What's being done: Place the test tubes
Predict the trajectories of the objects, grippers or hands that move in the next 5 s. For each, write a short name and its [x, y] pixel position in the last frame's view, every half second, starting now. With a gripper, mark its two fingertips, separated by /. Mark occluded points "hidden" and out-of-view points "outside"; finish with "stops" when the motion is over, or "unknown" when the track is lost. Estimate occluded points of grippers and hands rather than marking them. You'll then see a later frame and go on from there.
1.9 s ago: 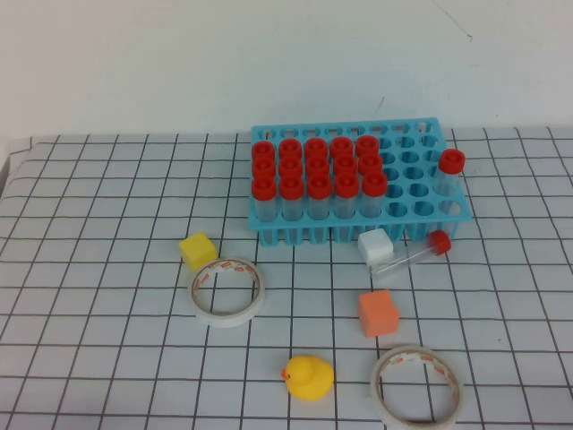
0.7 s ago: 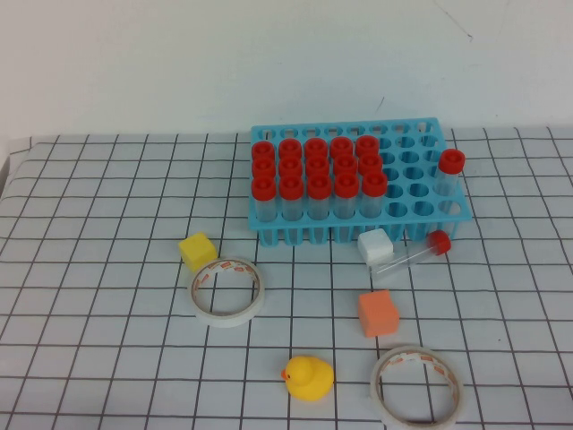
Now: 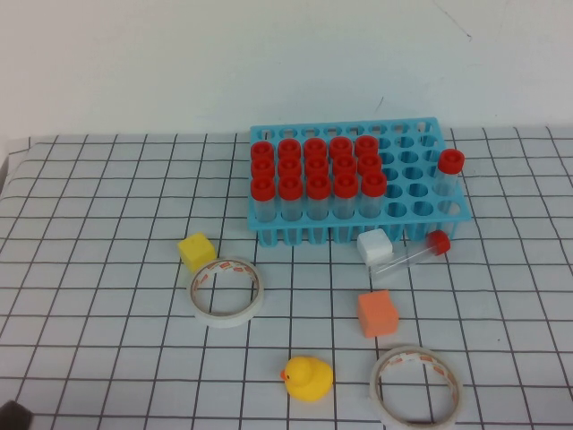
clear test tube with red cap: [411, 254] [411, 254] [411, 254] [411, 254] [411, 254] [411, 254] [411, 254] [411, 254] [420, 263] [424, 267] [415, 262]
left gripper: [16, 403]/[30, 415] [90, 334]/[99, 344] [170, 291]/[179, 308] [315, 240]/[330, 261] [377, 267]/[401, 297] [390, 268]/[416, 299] [388, 266]/[414, 300] [384, 263]/[410, 302] [393, 271]/[407, 297] [393, 271]/[404, 299] [372, 279]/[380, 307]

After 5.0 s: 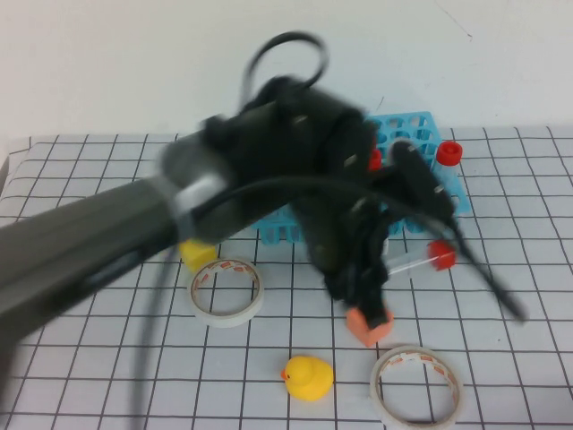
clear test tube with red cap: [415, 262] [346, 245] [278, 227] [309, 196] [344, 195] [348, 192] [355, 180] [398, 178] [440, 176] [478, 172] [498, 160]
left gripper: [372, 279]/[380, 307] [318, 272]/[335, 295] [265, 264]/[291, 283] [298, 233]/[329, 249] [328, 231]/[360, 254] [329, 229]/[365, 252] [321, 227]/[379, 272] outside outside outside outside
right gripper: outside outside [563, 296]/[552, 318] [416, 204]/[409, 232] [345, 111]/[321, 174] [312, 137]/[301, 169] [321, 127]/[305, 157] [367, 123]/[347, 154] [413, 120]/[389, 150] [454, 114]/[427, 144] [479, 100]/[449, 127]

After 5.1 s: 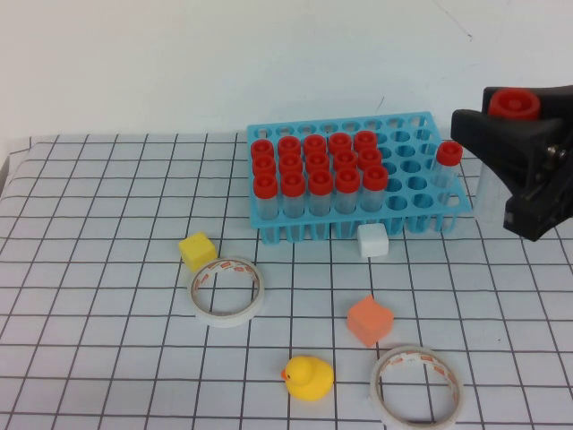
clear test tube with red cap: [501, 158] [499, 160] [433, 148] [404, 143] [401, 139] [398, 136] stops
right gripper: [484, 98]/[453, 124] [488, 116]/[458, 124] [428, 114]/[403, 117] [399, 114]/[376, 117] [398, 112]/[375, 113] [397, 109]/[373, 109] stops

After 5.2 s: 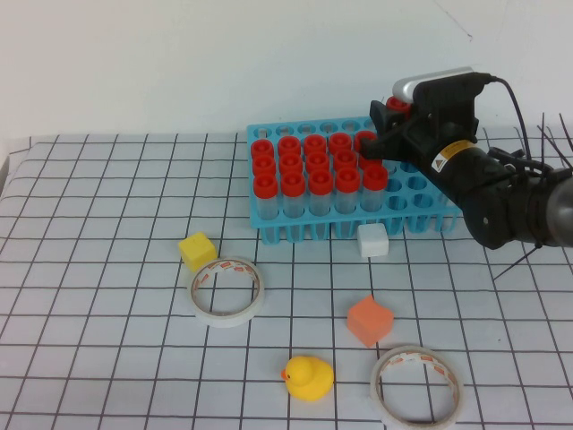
clear test tube with red cap: [395, 135] [393, 137] [392, 138] [391, 143] [389, 149] [388, 153] stops
right gripper: [396, 109]/[372, 108] [393, 110]/[369, 109] [392, 112]/[368, 111] [391, 119]/[366, 118] [394, 121]/[368, 120] [402, 116]/[372, 117] [409, 111]/[377, 113] outside outside outside outside

